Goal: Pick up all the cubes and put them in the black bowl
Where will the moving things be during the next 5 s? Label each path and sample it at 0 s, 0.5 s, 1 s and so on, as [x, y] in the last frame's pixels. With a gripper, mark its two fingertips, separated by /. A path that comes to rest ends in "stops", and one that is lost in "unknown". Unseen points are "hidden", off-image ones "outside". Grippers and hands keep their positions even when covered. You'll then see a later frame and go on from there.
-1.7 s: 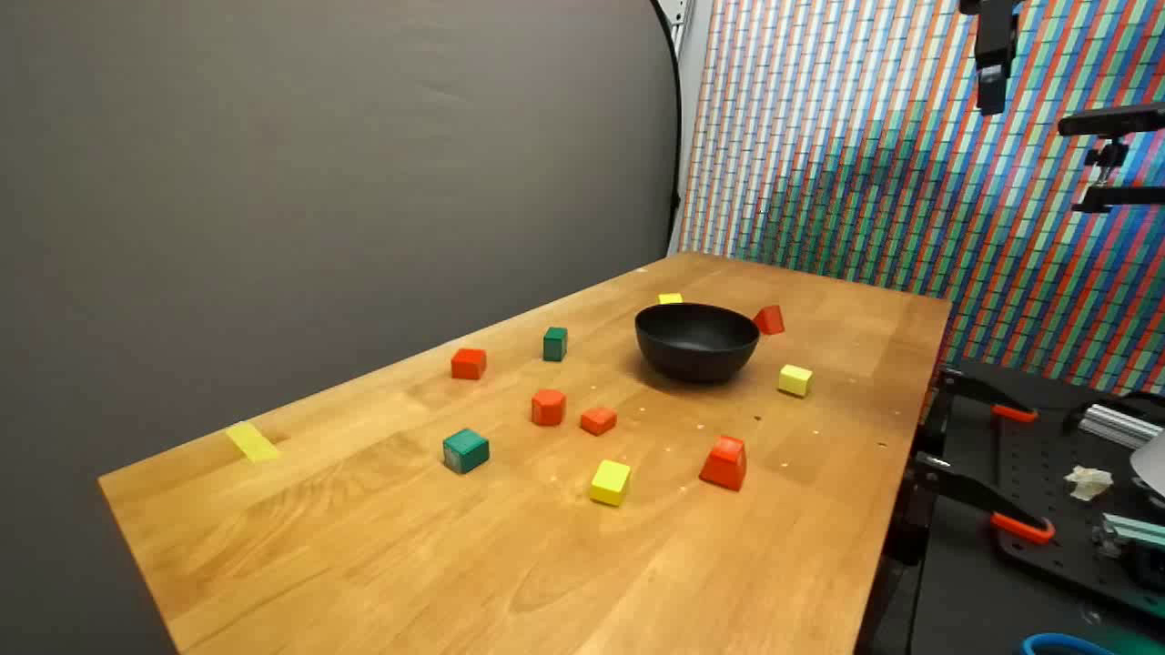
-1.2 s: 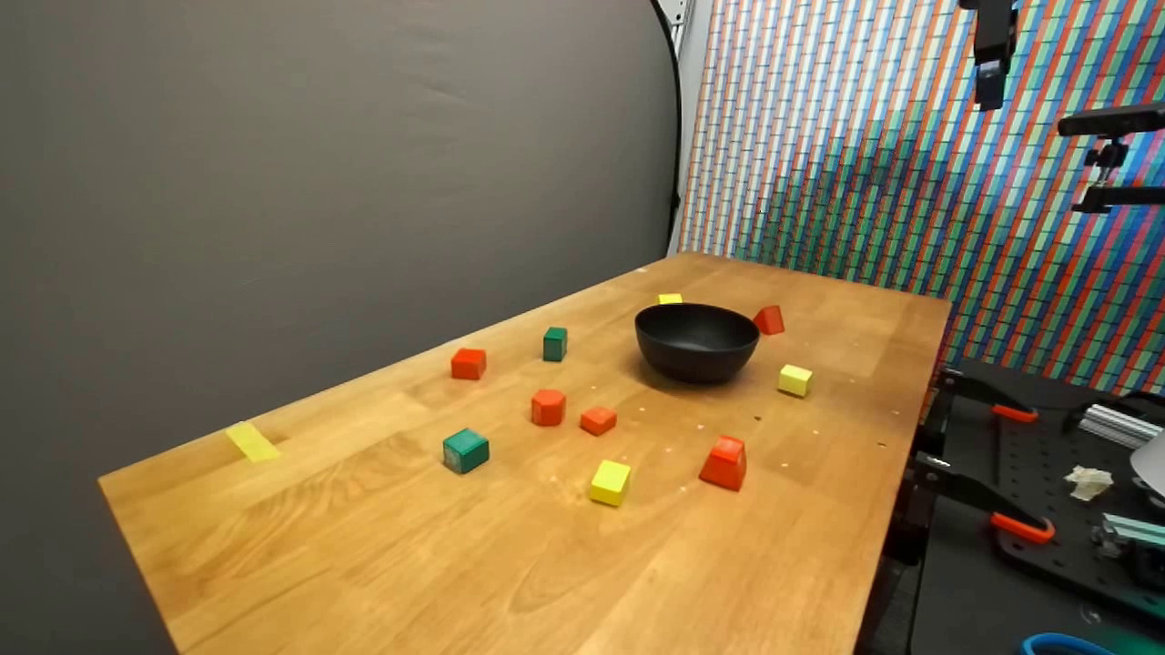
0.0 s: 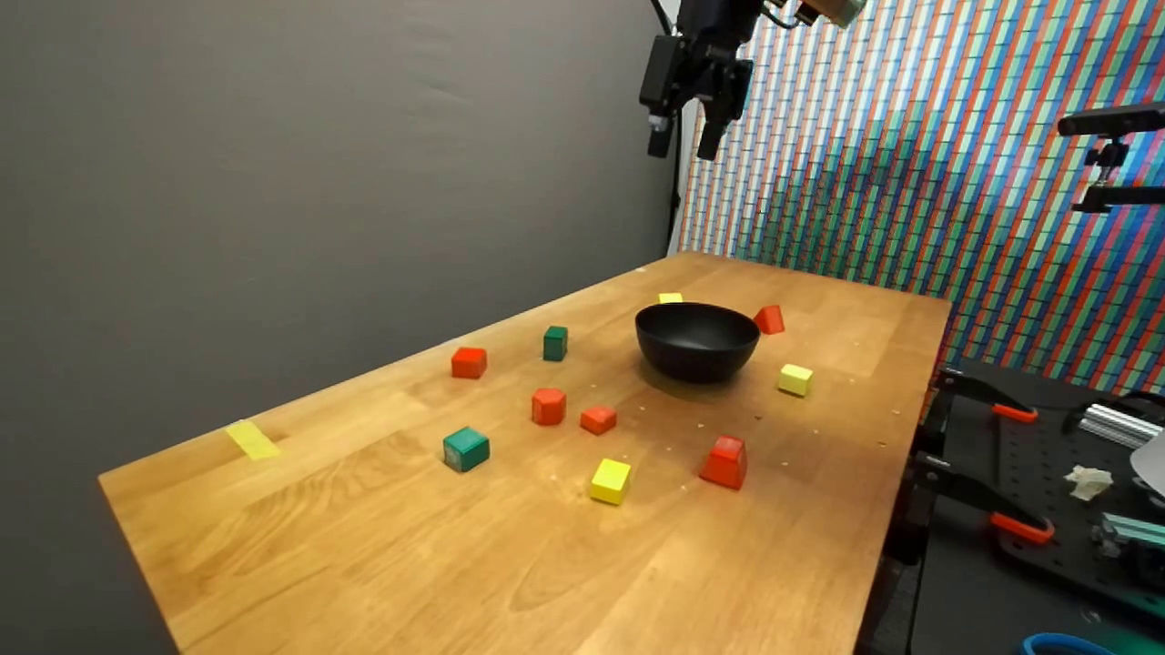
dark green cube: [555, 344] [555, 344] [555, 344] [555, 344] [555, 344] [554, 344] [553, 339] [554, 327] [585, 289] [675, 255] [732, 267]
gripper: [703, 159]/[659, 158] [696, 166]/[652, 167] [630, 228]/[588, 239] [572, 291]/[528, 306] [576, 327]/[532, 343] [572, 354]/[542, 365] [572, 339]/[546, 348] [564, 337]/[549, 343] [594, 293]/[580, 298] [688, 250]/[671, 252] [758, 277]/[740, 278]

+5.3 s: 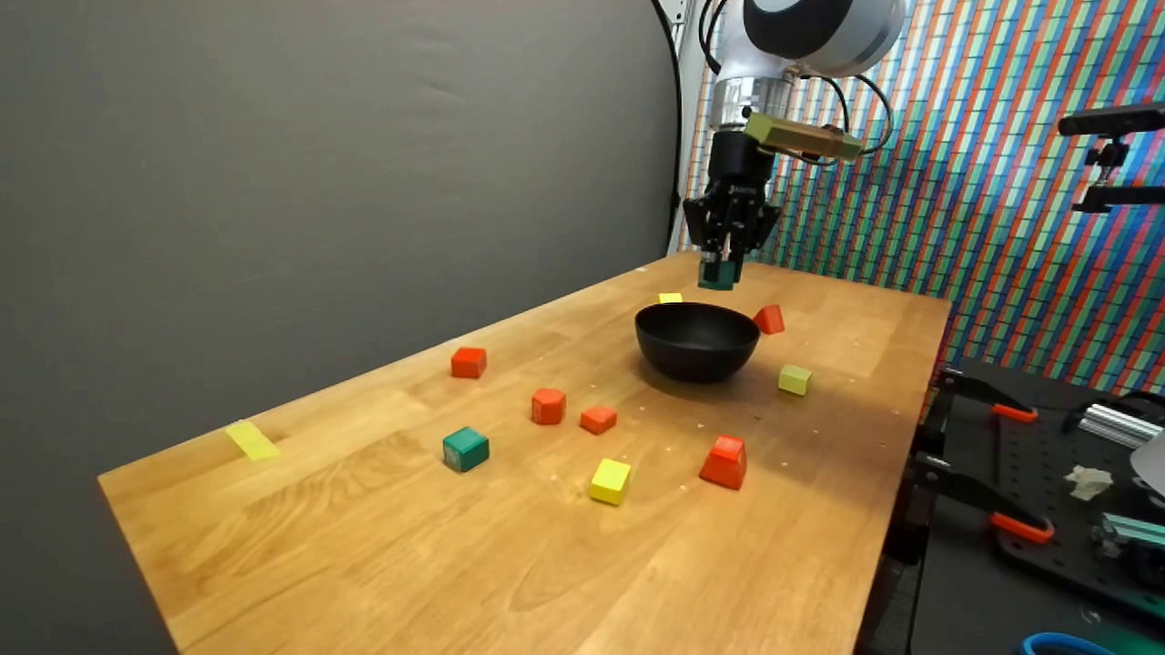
dark green cube: [717, 275] hidden [699, 362] stops
red cube: [468, 364] [468, 364] [468, 364] [468, 364] [468, 364] [468, 364] [466, 364] [464, 356] [510, 303] [573, 281] [633, 285]
gripper: [731, 282]/[713, 282] [719, 277]/[678, 278] [621, 208]/[576, 212] [539, 235]/[496, 243] [545, 276]/[510, 294] [509, 314]/[484, 339] [488, 350]/[468, 378] [478, 359]/[468, 373] [513, 301]/[500, 312] [619, 270]/[603, 279] [746, 290]/[730, 298]

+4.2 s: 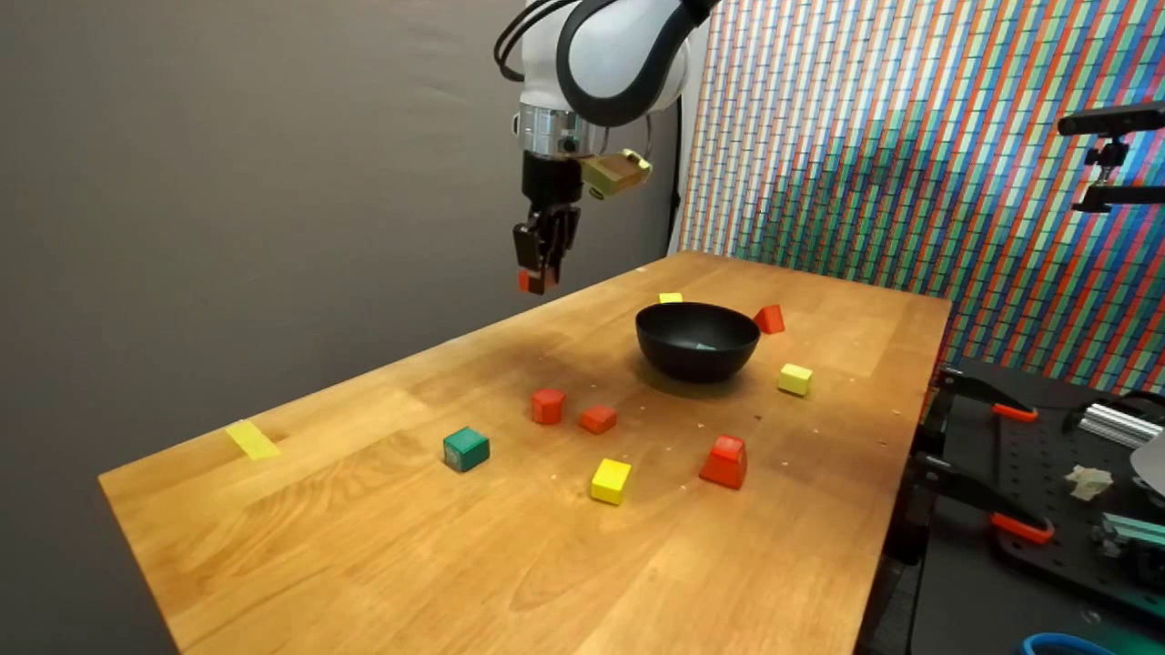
red cube: [537, 278] [597, 283] [657, 287] [713, 295] [712, 348] [712, 362] [712, 362] [712, 362] [712, 362] [712, 362] hidden
gripper: [550, 282]/[537, 293] [673, 275]/[657, 283] [762, 291]/[746, 298] [726, 304]/[707, 308] [715, 304]/[679, 313] [695, 289]/[670, 299] [719, 324]/[728, 337] [742, 337]/[734, 359] [758, 362]/[744, 395] [748, 400]/[736, 440] [742, 434]/[732, 477]

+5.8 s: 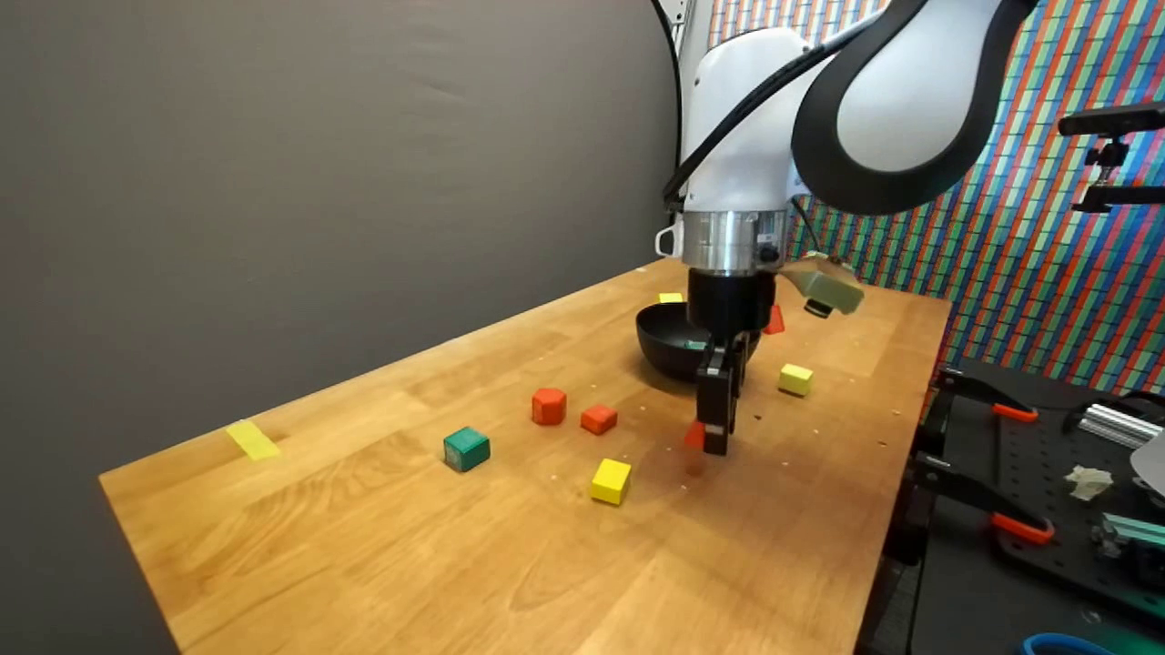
red trapezoid block: [706, 429] [714, 285] [715, 282] [698, 306] [681, 330] [670, 346] stops
red hexagonal block: [548, 408] [548, 408] [548, 408] [548, 408] [548, 408] [548, 408] [548, 408] [545, 403] [557, 377] [665, 281] [704, 291]
gripper: [722, 436]/[716, 455] [728, 288]/[716, 299] [725, 290]/[713, 300] [693, 308]/[671, 327] [632, 281]/[608, 303] [573, 336]/[551, 363] [568, 394]/[548, 425] [556, 406]/[545, 424] [565, 378]/[557, 392] [666, 283]/[655, 295] [730, 296]/[718, 308]

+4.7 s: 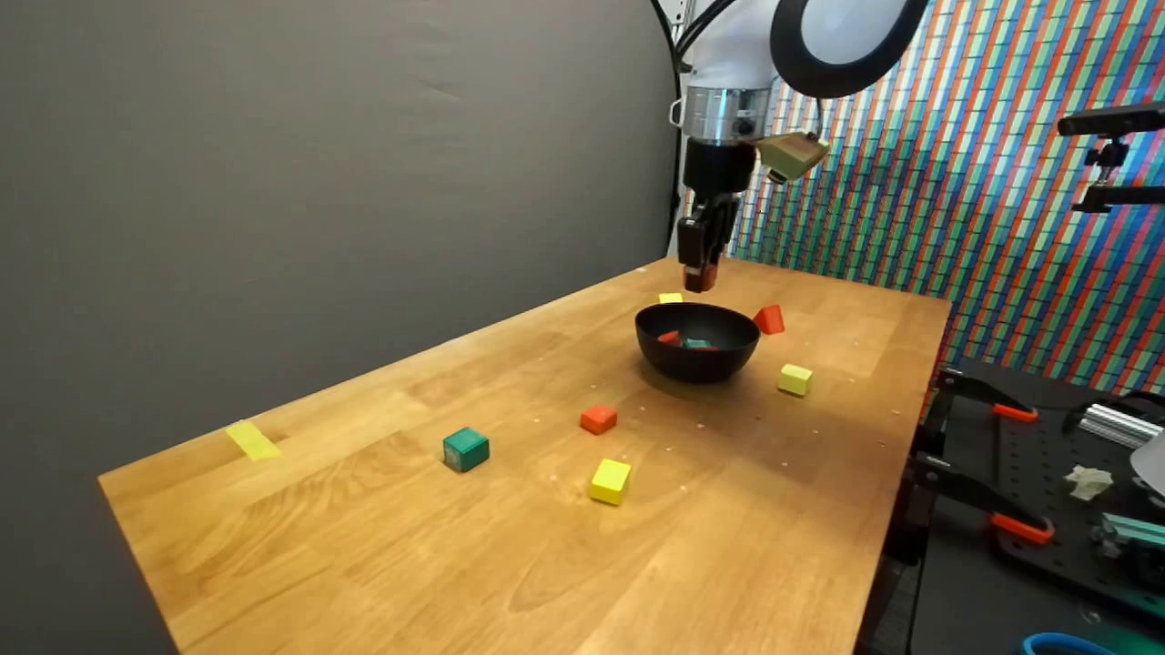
red hexagonal block: [699, 275] [706, 299] [713, 323] [719, 342] stops
teal green cube: [466, 449] [466, 449] [466, 449] [466, 449] [466, 449] [466, 449] [466, 449] [463, 426] [493, 315] [622, 300] [719, 308]
gripper: [704, 279]/[693, 291] [727, 293]/[710, 309] [714, 247]/[692, 267] [668, 233]/[658, 255] [568, 319]/[551, 350] [501, 386]/[471, 420] [471, 426]/[440, 458] [460, 426]/[445, 443] [486, 317]/[471, 329] [628, 265]/[612, 275] [722, 293]/[706, 301]

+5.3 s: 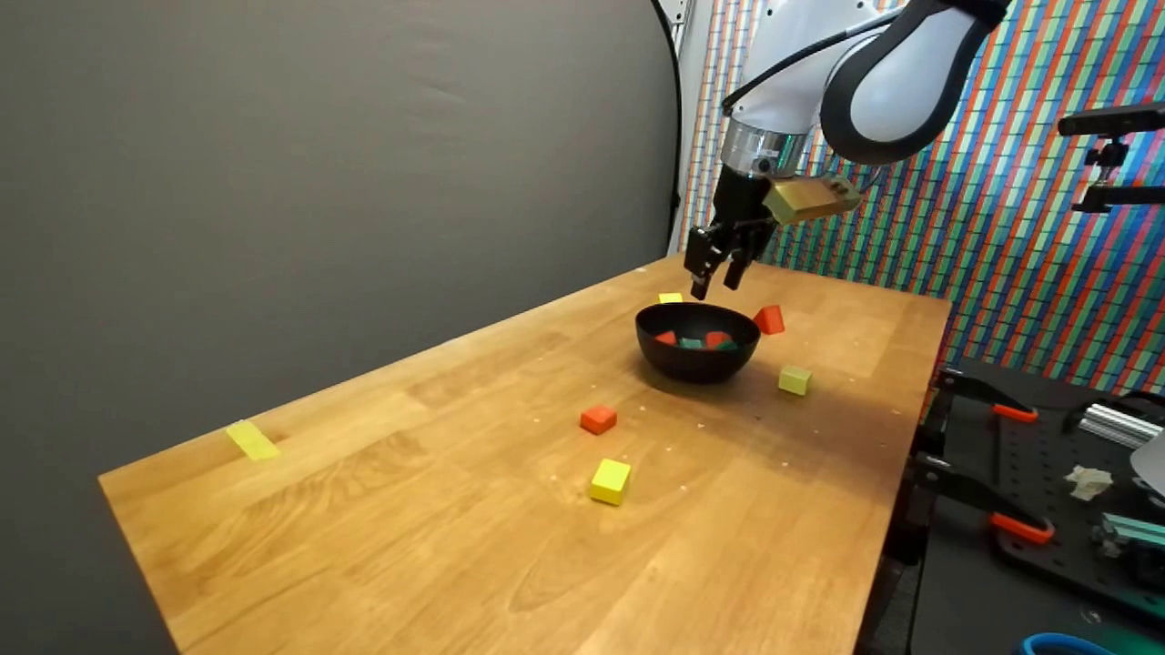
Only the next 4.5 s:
yellow cube: [670, 304] [670, 304] [670, 304] [670, 304] [668, 294] [667, 281] [665, 269] [673, 266] [694, 314] [687, 330]
gripper: [727, 288]/[698, 298] [754, 241]/[709, 248] [753, 251]/[706, 256] [717, 266]/[672, 274] [699, 286]/[655, 288] [677, 306]/[651, 305] [669, 281]/[648, 279] [666, 256]/[644, 254] [684, 297]/[656, 301] [636, 247]/[601, 250]

